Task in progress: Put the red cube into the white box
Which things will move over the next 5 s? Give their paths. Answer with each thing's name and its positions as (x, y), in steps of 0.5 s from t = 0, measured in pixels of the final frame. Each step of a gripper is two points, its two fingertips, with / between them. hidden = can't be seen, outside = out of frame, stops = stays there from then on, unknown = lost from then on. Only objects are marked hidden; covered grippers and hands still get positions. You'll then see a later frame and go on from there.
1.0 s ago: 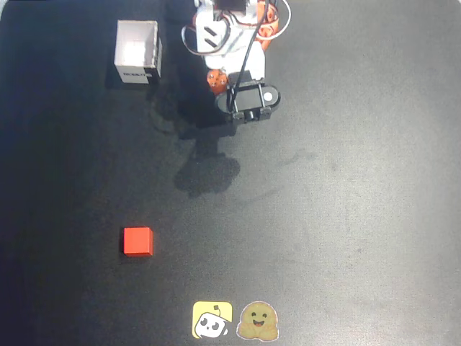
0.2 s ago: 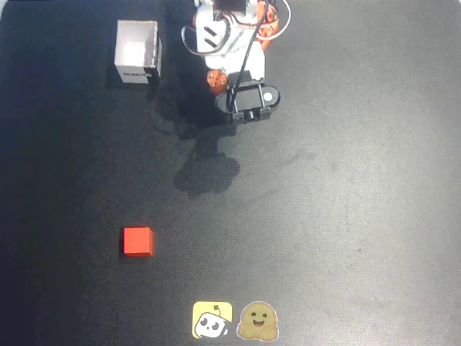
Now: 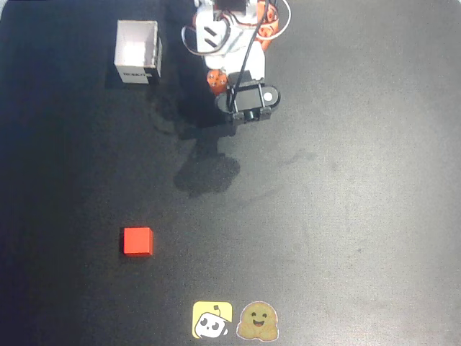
red cube: (138, 241) (138, 241) (138, 241) (138, 241) (138, 241) (138, 241) (138, 241) (138, 241) (139, 242) (132, 193) (123, 131)
gripper: (233, 127)/(233, 127) (233, 127)/(233, 127) (233, 127)/(233, 127) (229, 133)/(229, 133) (167, 191)/(167, 189) (123, 228)/(124, 226) (146, 248)/(151, 229) (142, 264)/(148, 241) (144, 265)/(148, 247) (125, 250)/(132, 236) (61, 160)/(77, 153)

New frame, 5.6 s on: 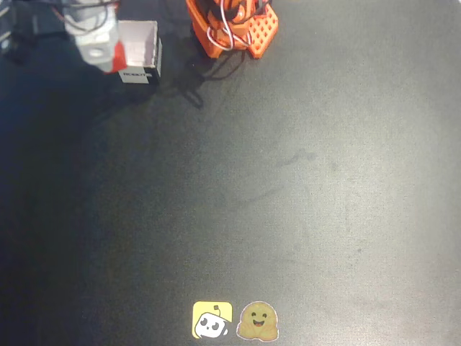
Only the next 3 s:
red cube: (112, 57) (129, 42) (137, 42) (143, 47) hidden (143, 47) (143, 47)
gripper: (93, 65)/(109, 64) (114, 51)/(130, 52) (109, 41)/(130, 44) (84, 66)/(84, 66) (177, 169)/(177, 168) (215, 141)/(215, 141) (222, 130)/(222, 130)

